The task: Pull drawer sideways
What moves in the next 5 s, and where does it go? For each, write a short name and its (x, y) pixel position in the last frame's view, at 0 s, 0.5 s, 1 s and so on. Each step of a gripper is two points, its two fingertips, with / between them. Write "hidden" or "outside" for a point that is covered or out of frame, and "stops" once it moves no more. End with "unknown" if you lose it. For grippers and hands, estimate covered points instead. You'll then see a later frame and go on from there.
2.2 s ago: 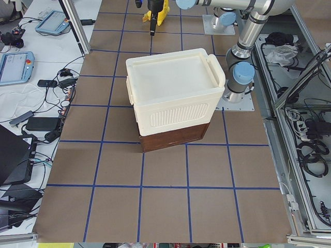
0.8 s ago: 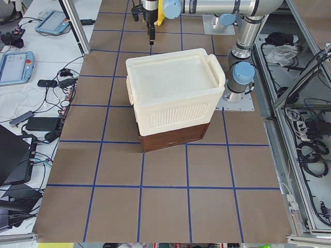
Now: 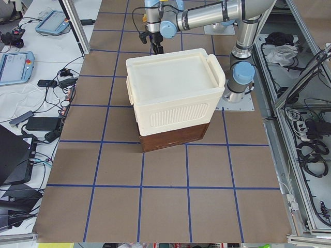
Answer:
black robot gripper: (159, 63)/(159, 60) (158, 68)/(158, 65) (156, 74)/(156, 70) (154, 77)/(154, 73) (153, 79)/(153, 75) (153, 81)/(153, 76) (154, 83)/(154, 78) stops

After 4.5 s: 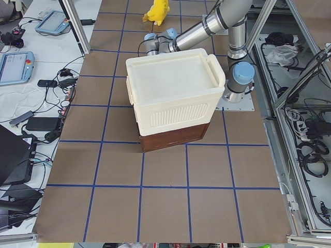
black robot gripper: (155, 81)/(155, 79) (155, 81)/(155, 79) (155, 81)/(155, 79) (155, 80)/(155, 78) (155, 80)/(155, 78) (155, 80)/(155, 78) (154, 78)/(154, 76) (153, 76)/(153, 74) (153, 76)/(153, 73) (154, 75)/(154, 73) (154, 73)/(154, 71)

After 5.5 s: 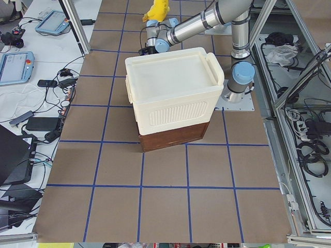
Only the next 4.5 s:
black robot gripper: (154, 71)/(154, 69) (154, 71)/(154, 68) (154, 70)/(154, 67) (154, 70)/(154, 67) (153, 66)/(153, 62) (153, 61)/(153, 57) (153, 54)/(153, 50) (154, 42)/(154, 39) (154, 38)/(154, 36) (154, 36)/(154, 34)

